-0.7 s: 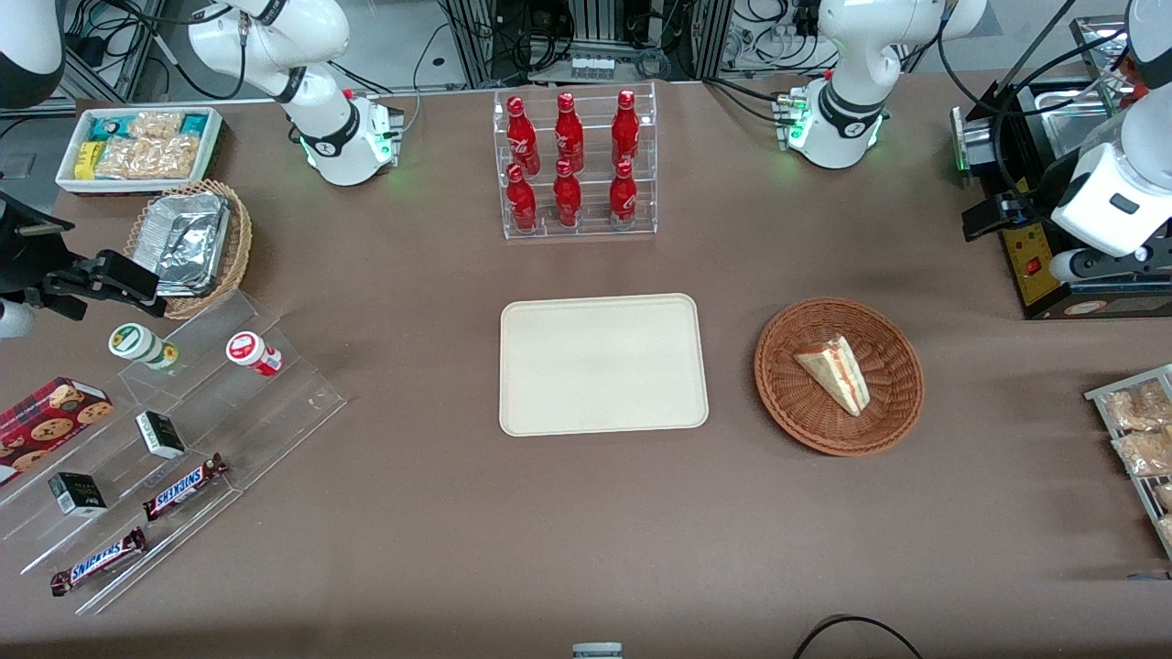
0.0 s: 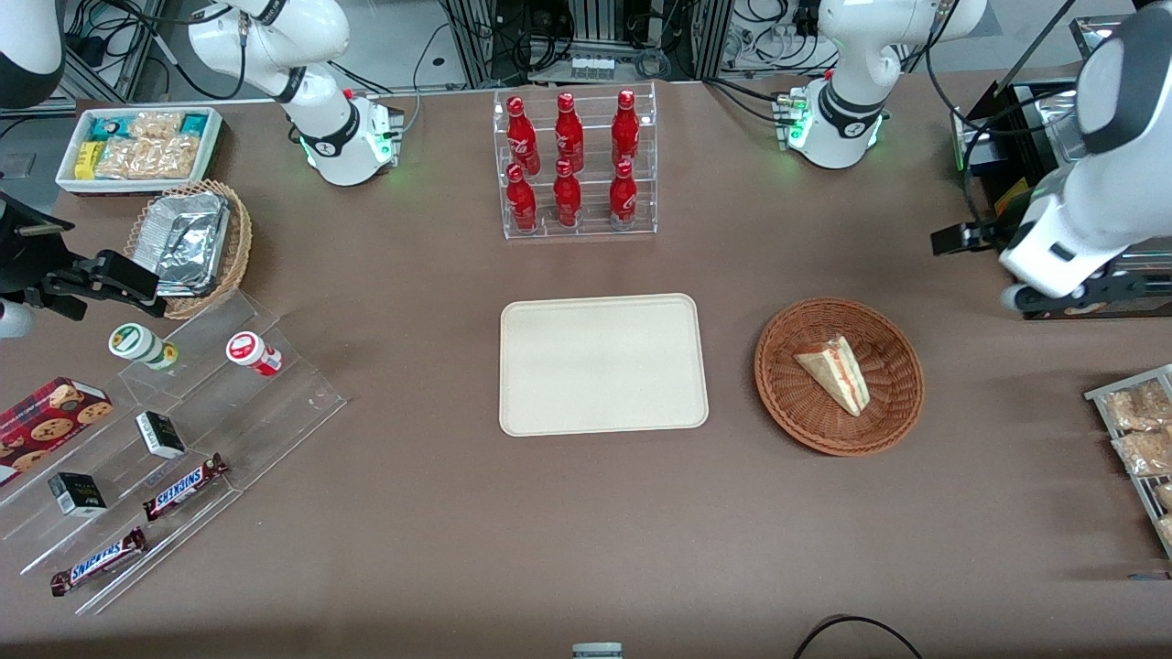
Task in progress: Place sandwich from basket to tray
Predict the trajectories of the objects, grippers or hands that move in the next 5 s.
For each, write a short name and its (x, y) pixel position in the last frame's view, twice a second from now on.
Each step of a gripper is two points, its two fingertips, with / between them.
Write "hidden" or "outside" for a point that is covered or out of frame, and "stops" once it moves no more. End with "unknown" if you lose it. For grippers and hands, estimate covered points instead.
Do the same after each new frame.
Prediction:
triangular sandwich: (835, 373) (835, 373) (835, 373) (835, 373) (835, 373) (835, 373) (822, 370) (802, 365) (781, 360) (706, 362) (634, 366)
gripper: (939, 248)/(1008, 238) (882, 305)/(942, 300) (859, 328)/(912, 322) (834, 351)/(878, 325) (825, 365)/(858, 329) (820, 371)/(850, 333) (816, 370)/(837, 343) (834, 344)/(841, 337) (785, 318)/(794, 313) (698, 325)/(706, 323) (624, 335)/(631, 333)

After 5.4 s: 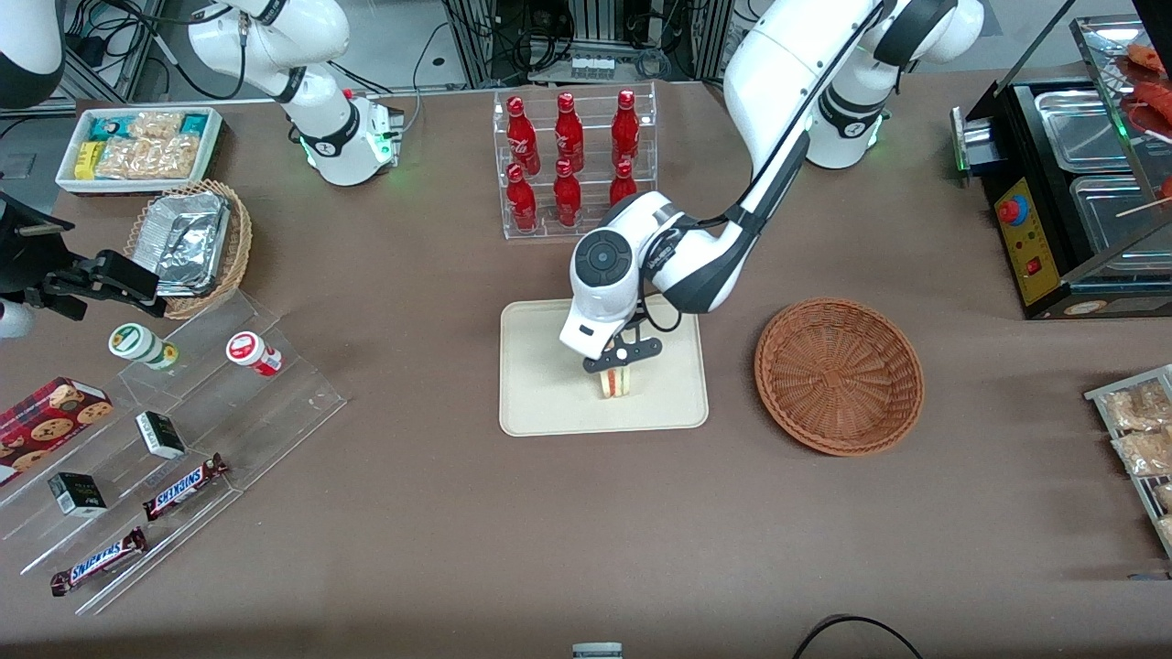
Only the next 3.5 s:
gripper: (606, 336)/(614, 333) (599, 339)/(608, 336) (585, 338)/(623, 328) (616, 324)/(670, 311) (699, 332)/(757, 318) (751, 325)/(812, 312) (826, 275)/(894, 274) (926, 239)/(1001, 237)

